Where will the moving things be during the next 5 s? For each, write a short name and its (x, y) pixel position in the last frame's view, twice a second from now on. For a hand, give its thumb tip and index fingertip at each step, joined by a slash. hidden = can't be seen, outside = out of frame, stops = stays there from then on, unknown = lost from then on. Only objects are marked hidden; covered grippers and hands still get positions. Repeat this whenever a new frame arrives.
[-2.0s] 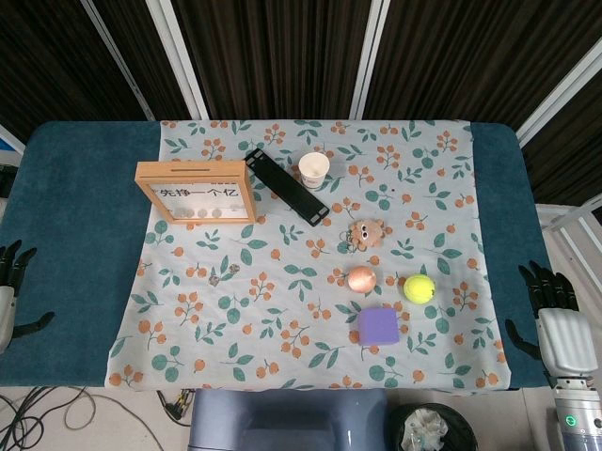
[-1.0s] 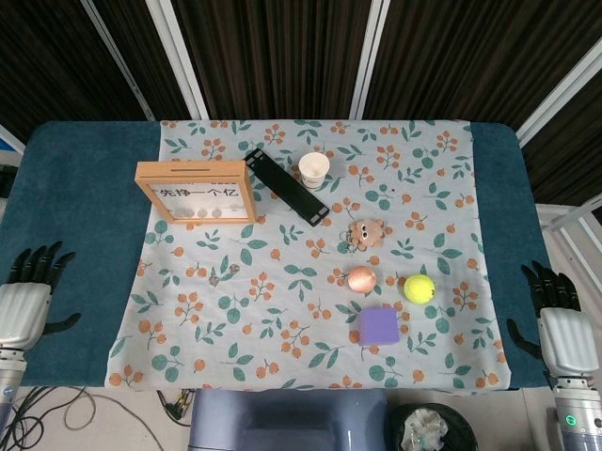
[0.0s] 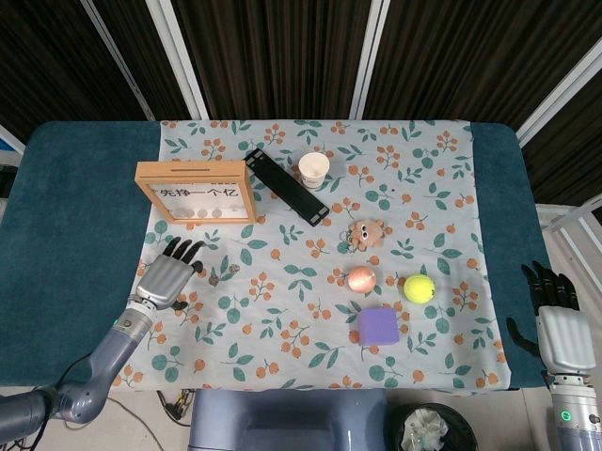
silver coin: (214, 280) (214, 280) (214, 280) (214, 280) (214, 280) (214, 280) hidden hidden (217, 277) (214, 242) (187, 170)
left robot hand: (186, 304)/(200, 270) (199, 301)/(212, 275) (205, 292)/(215, 276) (204, 292)/(214, 277) (206, 294)/(216, 279) (208, 293)/(217, 280) (211, 290)/(218, 279) (214, 287)/(219, 278) (215, 279)/(218, 273) (213, 243)/(214, 237) (191, 172)/(191, 166)
right robot hand: (509, 319)/(522, 265) (512, 318)/(526, 264) (512, 317)/(526, 264) (513, 317)/(527, 264) (514, 317)/(528, 264) (515, 317)/(529, 264) (515, 318)/(529, 265) (514, 319)/(528, 266) (515, 319)/(530, 266) (518, 317)/(535, 264) (529, 312)/(549, 260)

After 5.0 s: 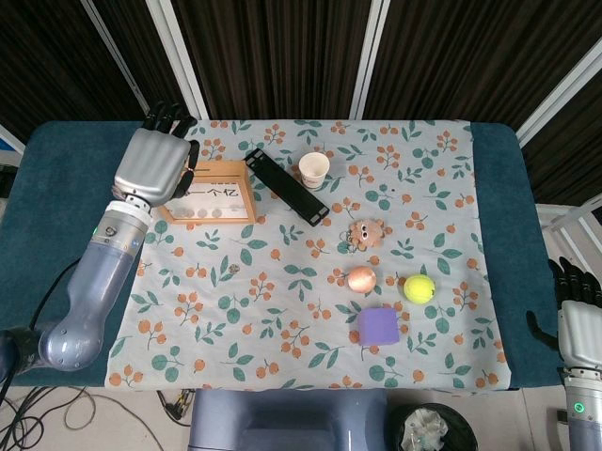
silver coin: (187, 170) (180, 157) (176, 163) (178, 166) (184, 167) (188, 167) (191, 171) (197, 191) (221, 213) stops
left robot hand: (191, 172)/(191, 166) (180, 159)/(180, 153) (176, 165)/(177, 159) (179, 168)/(179, 162) (185, 169)/(185, 163) (188, 168)/(189, 163) (190, 170)/(191, 164) (192, 172)/(193, 164) (199, 173)/(202, 159) (203, 195)/(210, 173) (194, 246)/(206, 220)
right robot hand: (529, 312)/(549, 260) (535, 308)/(555, 257) (531, 306)/(547, 255) (531, 306)/(545, 254) (535, 304)/(552, 253) (537, 303)/(554, 253) (539, 302)/(558, 252) (542, 302)/(562, 251) (545, 301)/(566, 251) (548, 300)/(571, 250) (552, 300)/(577, 250)

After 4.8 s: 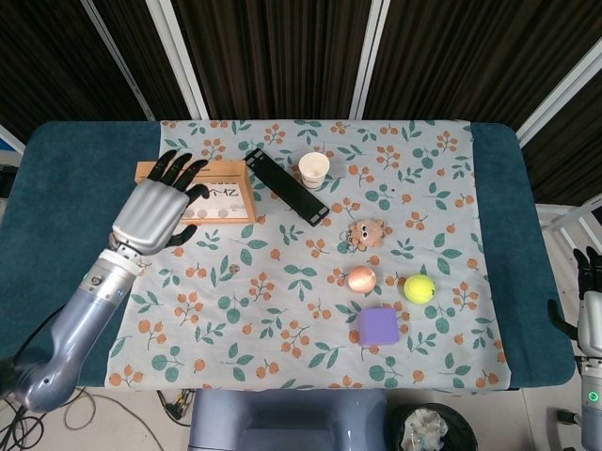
silver coin: (234, 269) (234, 269) (234, 269) (234, 269) (234, 269) (234, 269) (231, 273) (229, 282) (249, 267) (259, 243) (223, 187)
left robot hand: (195, 226)/(207, 196) (193, 274)/(204, 255) (217, 280)/(229, 263) (221, 282)/(233, 265) (223, 282)/(235, 266) (224, 281)/(235, 266) (227, 281)/(233, 272) (227, 284)/(229, 278) (247, 270)/(249, 264) (255, 246)/(258, 240) (220, 191)/(219, 184)
right robot hand: (550, 300)/(575, 250) (554, 301)/(579, 250) (557, 300)/(583, 250) (560, 299)/(588, 249) (562, 298)/(592, 248) (563, 297)/(594, 247) (563, 297)/(593, 247) (562, 297)/(592, 246) (561, 296)/(591, 246) (559, 296)/(588, 247) (555, 298)/(582, 248)

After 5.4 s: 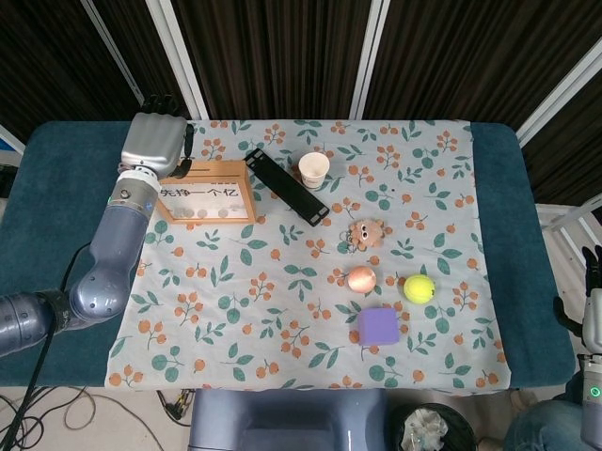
robot's left hand: (188, 141) (190, 142) (189, 147) (188, 152) (192, 157) (189, 150) (186, 150) (187, 153) stops

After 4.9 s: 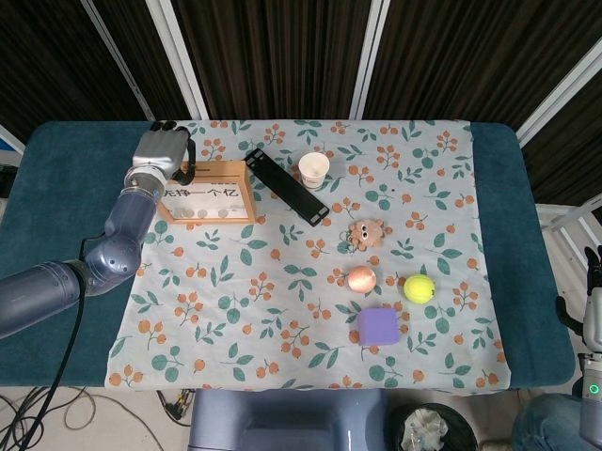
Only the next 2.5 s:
silver coin: (191, 170) (194, 163) (214, 204) (211, 212) stops
left robot hand: (192, 172)/(191, 166) (191, 164)/(194, 159) (193, 164)/(196, 161) (200, 155)/(207, 147) (129, 206)/(142, 160) (96, 274)/(105, 229)
right robot hand: (560, 297)/(587, 247) (561, 297)/(589, 247) (563, 297)/(591, 247) (562, 296)/(591, 246) (542, 298)/(563, 246) (515, 304)/(525, 251)

